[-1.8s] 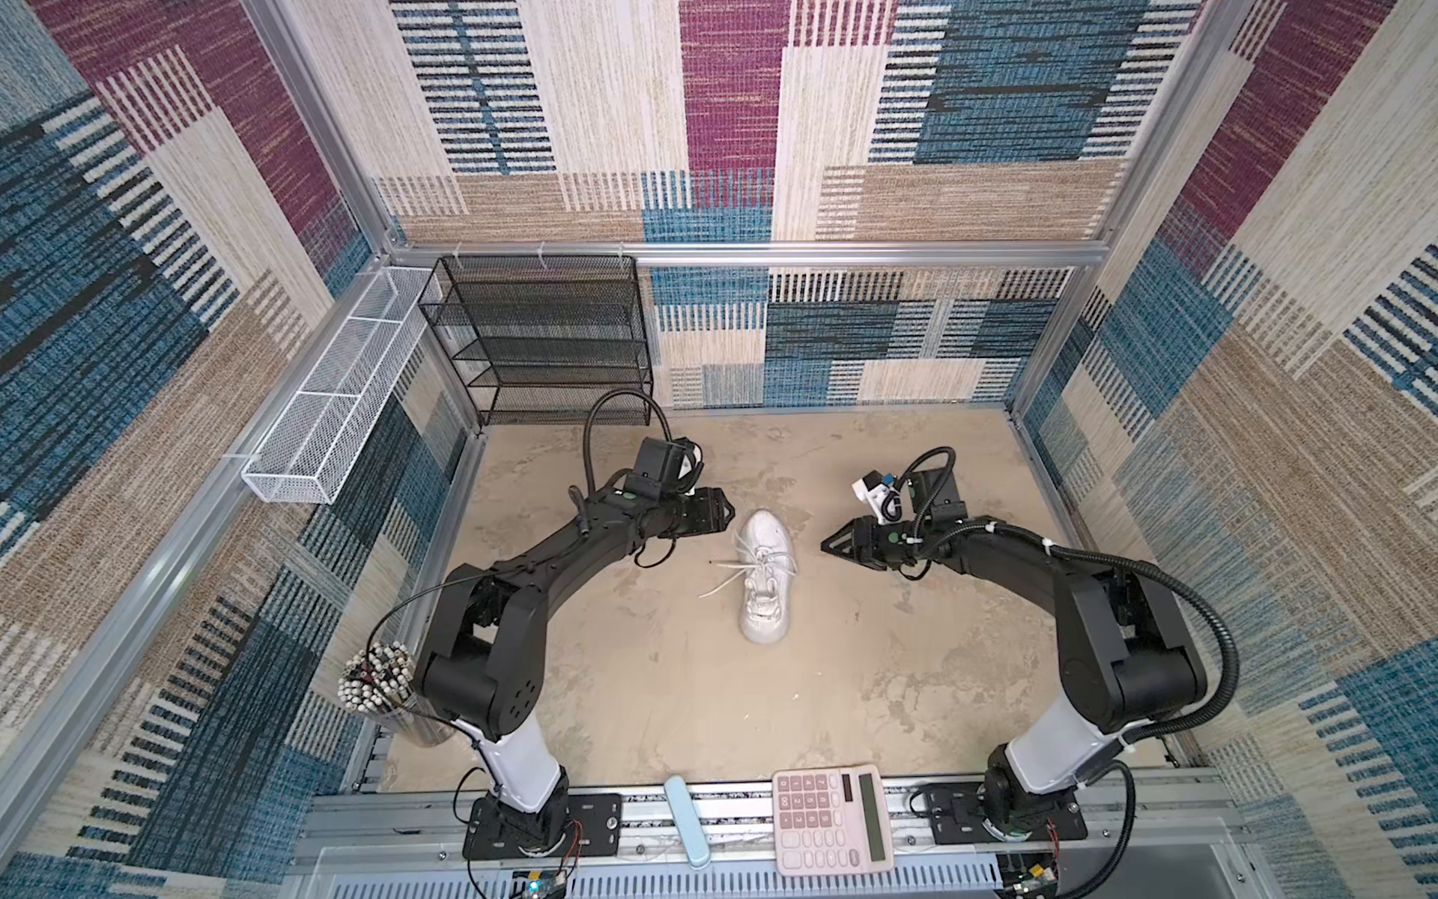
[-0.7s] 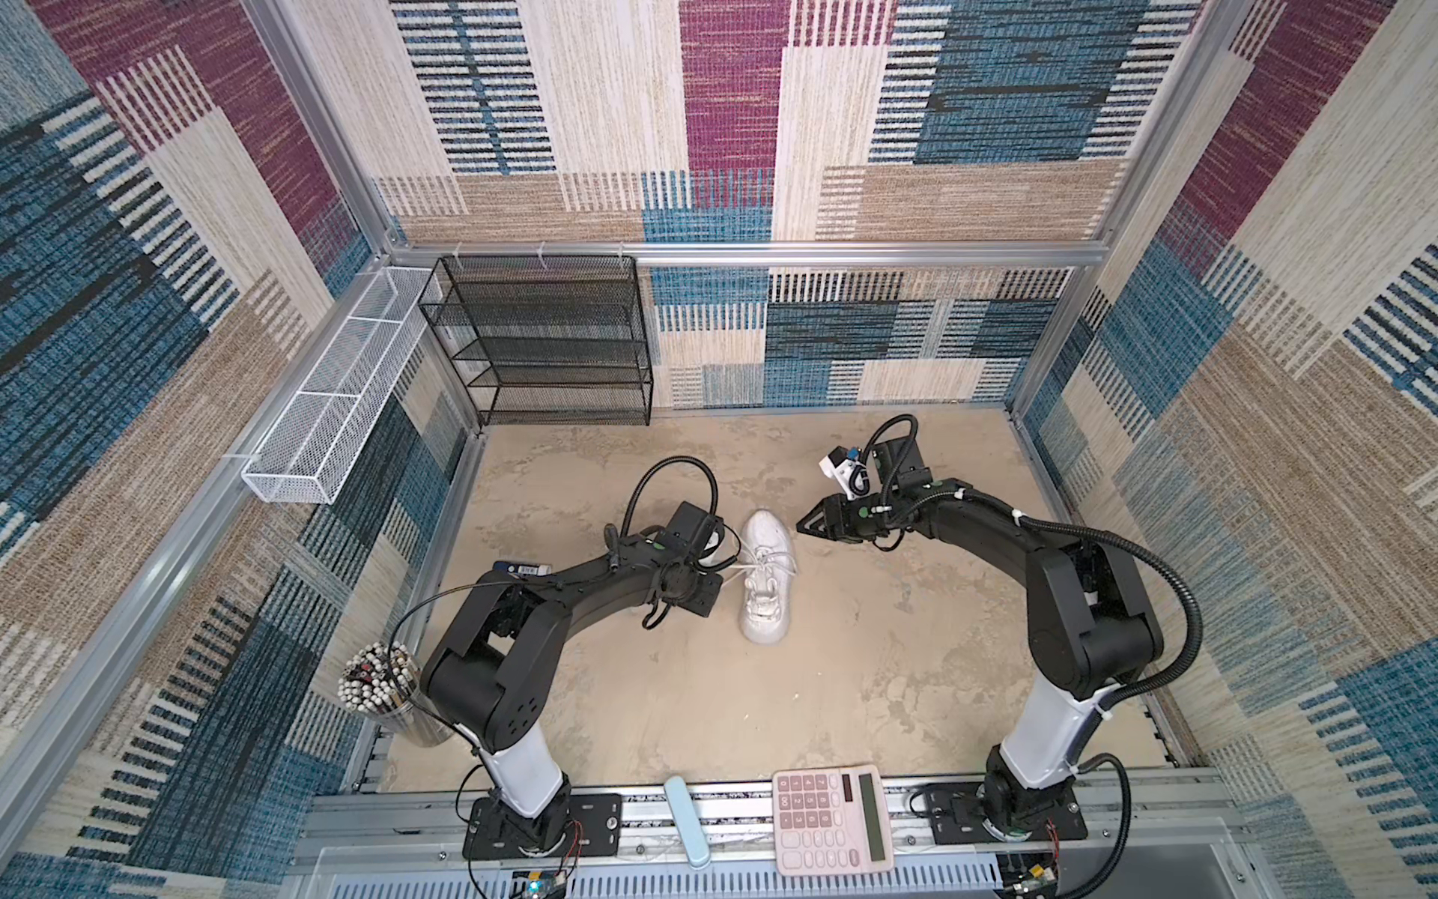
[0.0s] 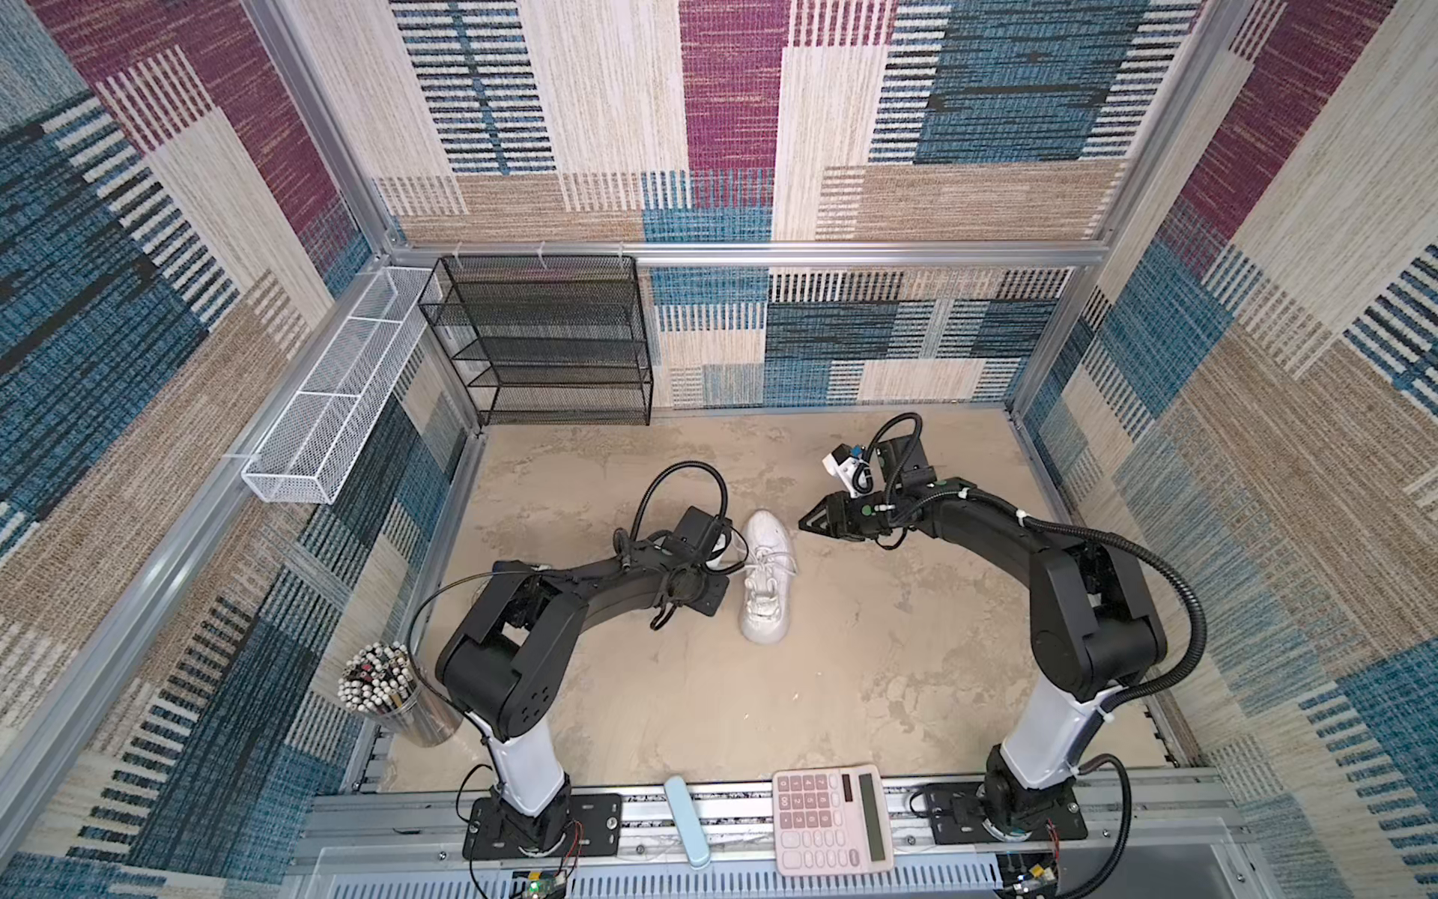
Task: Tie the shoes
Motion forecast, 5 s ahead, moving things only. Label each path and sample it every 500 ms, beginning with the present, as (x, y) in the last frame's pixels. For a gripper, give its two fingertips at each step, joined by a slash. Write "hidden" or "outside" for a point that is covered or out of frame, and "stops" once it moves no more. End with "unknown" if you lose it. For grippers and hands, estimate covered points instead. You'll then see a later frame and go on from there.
robot's left gripper: (707, 592)/(712, 594) (714, 595)/(714, 595) (711, 596)/(711, 597) (709, 594)/(721, 601) (723, 590)/(724, 591) (721, 600)/(721, 600) (722, 595)/(722, 595) (720, 590)/(720, 590) (719, 578)/(719, 578) (732, 547)/(732, 547) (754, 529)/(754, 529)
robot's right gripper: (800, 524)/(812, 527) (764, 526)/(775, 527) (743, 537)/(755, 537) (768, 522)/(780, 524) (788, 512)/(799, 515) (767, 527)/(777, 528) (749, 542)/(759, 542) (741, 549)/(749, 549) (743, 552)/(743, 552) (743, 558)/(744, 558) (746, 551)/(754, 550)

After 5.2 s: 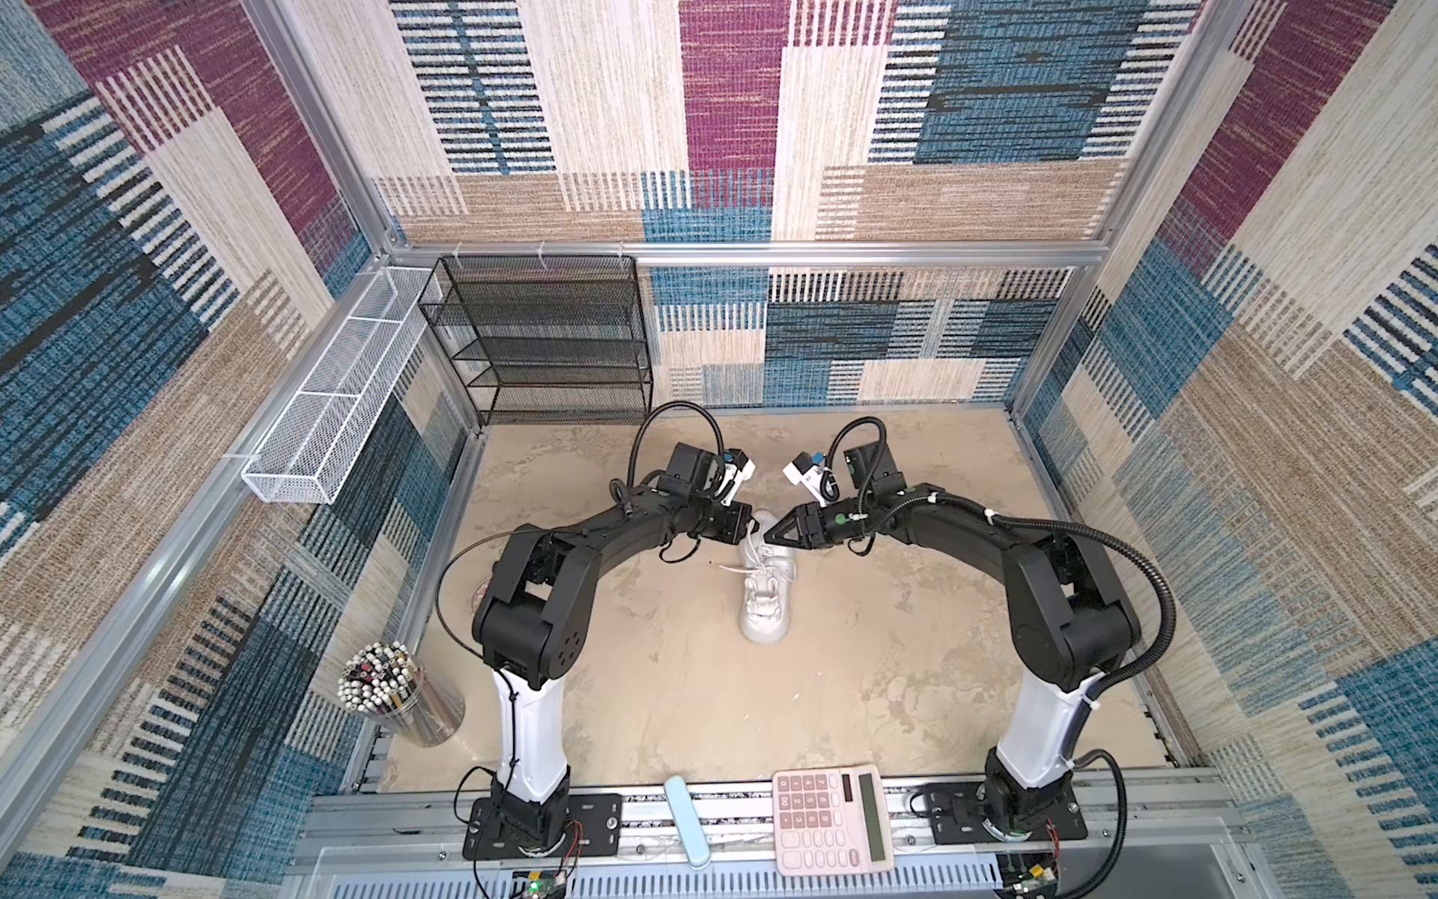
robot's left gripper: (759, 528)/(759, 528) (760, 529)/(760, 529) (760, 531)/(760, 531) (739, 521)/(754, 525) (723, 527)/(742, 532) (715, 542)/(734, 546) (711, 551)/(730, 556) stops
robot's right gripper: (764, 539)/(774, 539) (764, 527)/(771, 530) (764, 526)/(764, 526) (768, 536)/(768, 536) (767, 536)/(767, 536) (766, 535)/(766, 535) (769, 548)/(769, 549) (771, 531)/(798, 548) (816, 524)/(853, 547) (791, 514)/(825, 523) (777, 541)/(809, 544)

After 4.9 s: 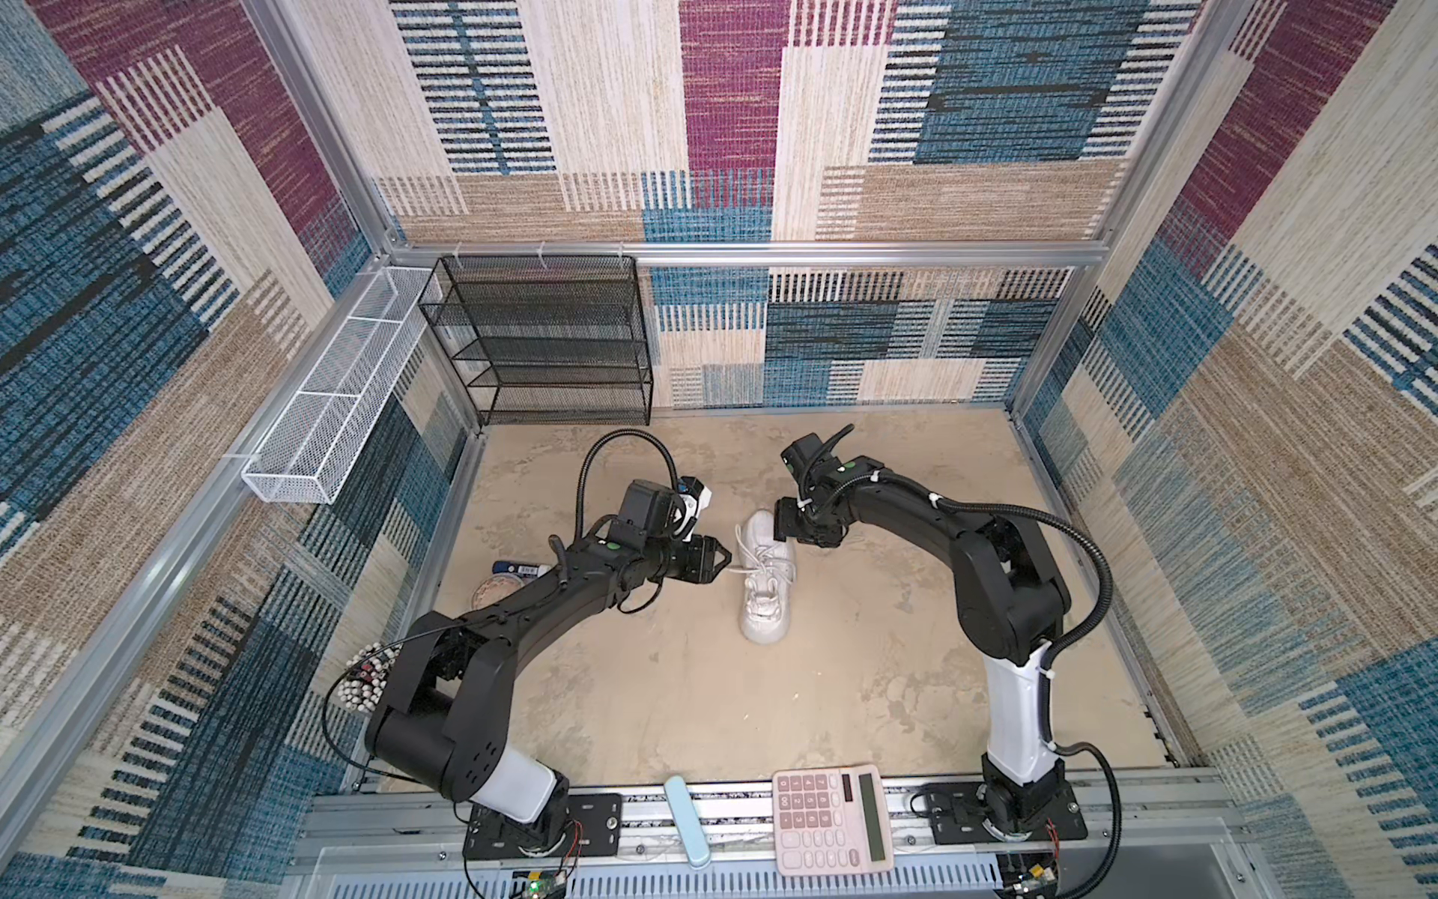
robot's left gripper: (708, 554)/(730, 558) (706, 557)/(729, 561) (718, 569)/(738, 572) (719, 567)/(740, 571) (719, 566)/(740, 570) (728, 560)/(748, 563) (742, 559)/(749, 559) (742, 556)/(742, 556) (734, 558)/(752, 557) (749, 553)/(749, 553) (740, 542)/(740, 542)
robot's right gripper: (776, 534)/(809, 538) (808, 544)/(843, 549) (803, 527)/(838, 530) (783, 547)/(813, 551) (805, 545)/(840, 551) (794, 536)/(820, 529) (761, 554)/(778, 541) (762, 559)/(775, 548) stops

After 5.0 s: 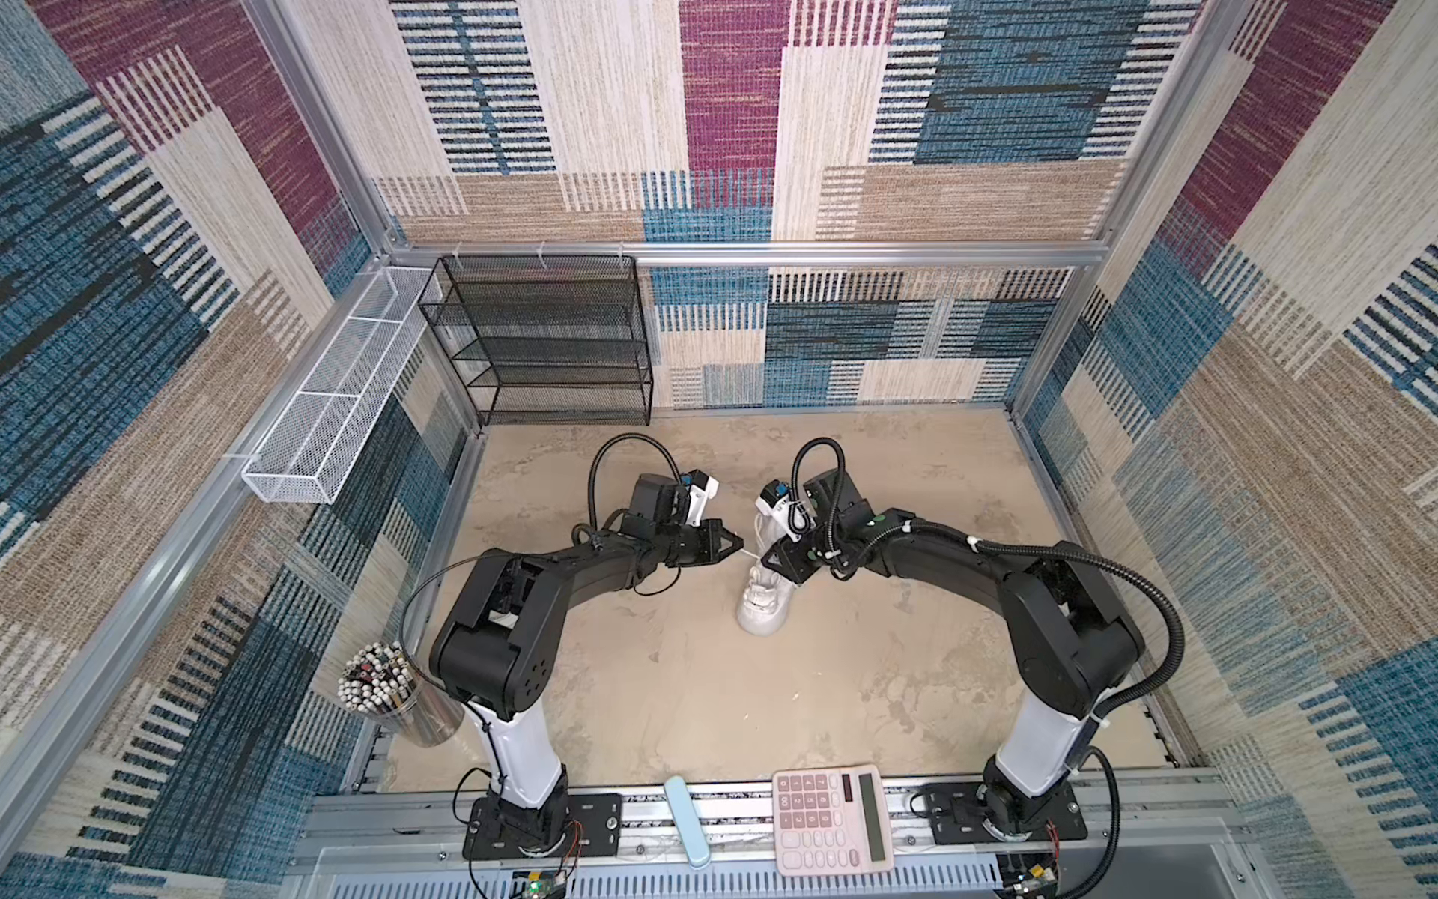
robot's left gripper: (741, 543)/(741, 543) (727, 542)/(727, 542) (718, 545)/(718, 545) (705, 541)/(731, 537) (737, 540)/(766, 541) (754, 547)/(779, 545) (771, 541)/(782, 540) stops
robot's right gripper: (763, 562)/(774, 554) (765, 562)/(773, 556) (765, 561)/(772, 555) (761, 553)/(777, 541) (803, 537)/(823, 526) (805, 551)/(822, 541) (797, 568)/(809, 557) (786, 570)/(797, 556) (783, 572)/(792, 557) (777, 578)/(784, 566) (780, 572)/(780, 572)

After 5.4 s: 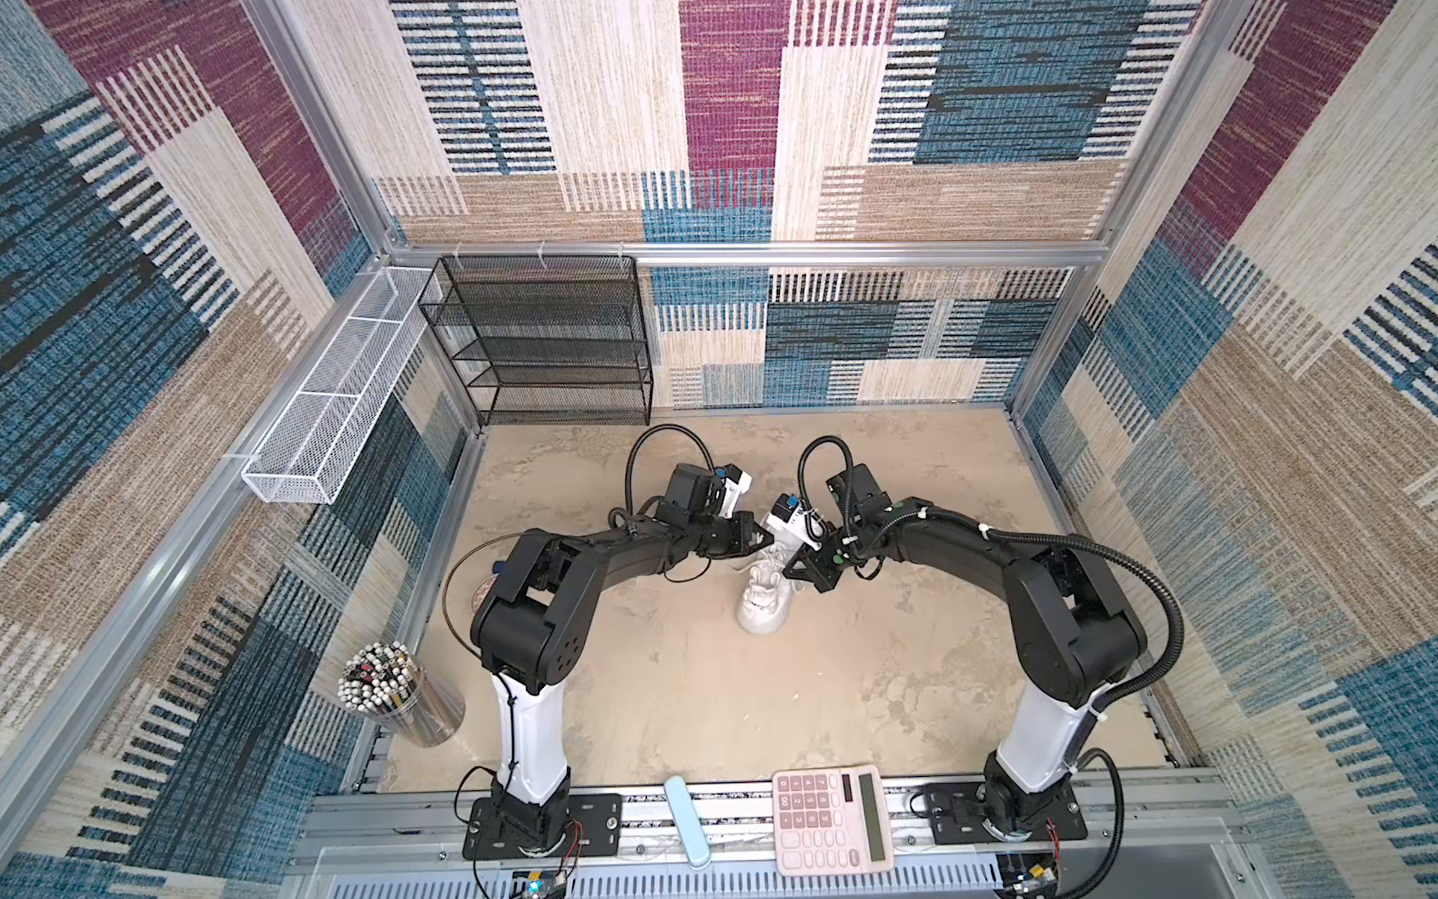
robot's left gripper: (772, 539)/(772, 539) (764, 538)/(765, 538) (760, 531)/(761, 531) (756, 533)/(757, 533) (758, 538)/(758, 538) (762, 538)/(762, 538) (752, 538)/(753, 538) (746, 539)/(747, 538) stops
robot's right gripper: (785, 574)/(785, 573) (789, 579)/(790, 578) (793, 581)/(794, 580) (797, 582)/(797, 581) (803, 589)/(804, 589) (800, 603)/(801, 602) (798, 601)/(799, 600) stops

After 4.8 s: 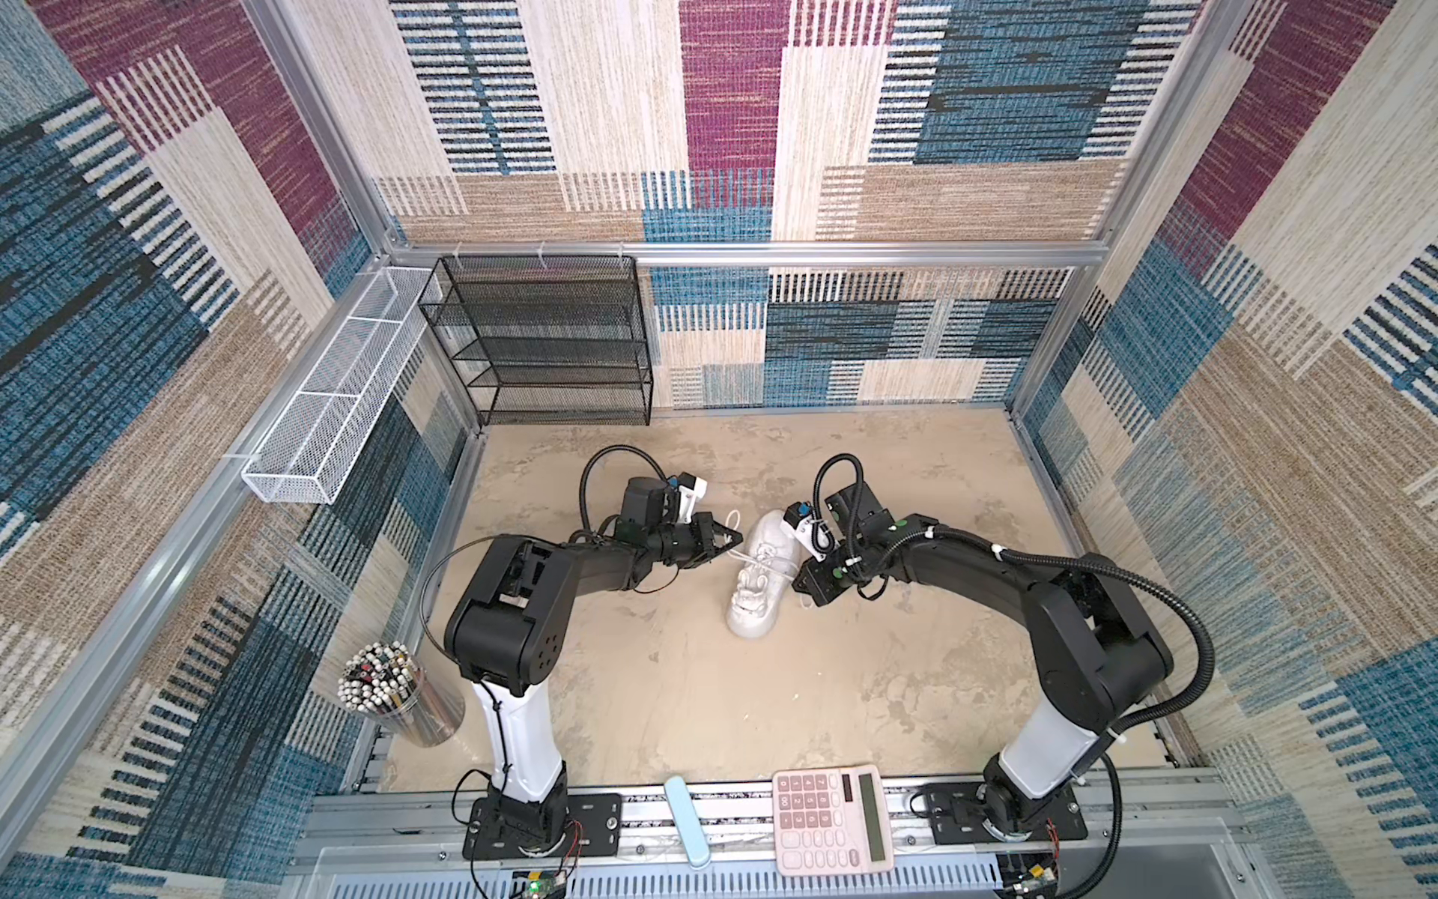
robot's left gripper: (738, 536)/(738, 536) (737, 531)/(738, 530) (733, 535)/(734, 535) (725, 529)/(742, 520) (715, 552)/(736, 542) (746, 589)/(772, 578) (718, 583)/(750, 569) (722, 583)/(754, 563) (729, 530)/(757, 513) (710, 544)/(728, 538) (718, 597)/(722, 592)
robot's right gripper: (800, 589)/(801, 588) (802, 584)/(803, 583) (803, 585)/(804, 584) (798, 616)/(812, 606) (809, 581)/(843, 564) (811, 565)/(846, 550) (812, 563)/(848, 549) (809, 562)/(845, 549) (809, 562)/(845, 549) (806, 557)/(828, 546) (802, 547)/(819, 538)

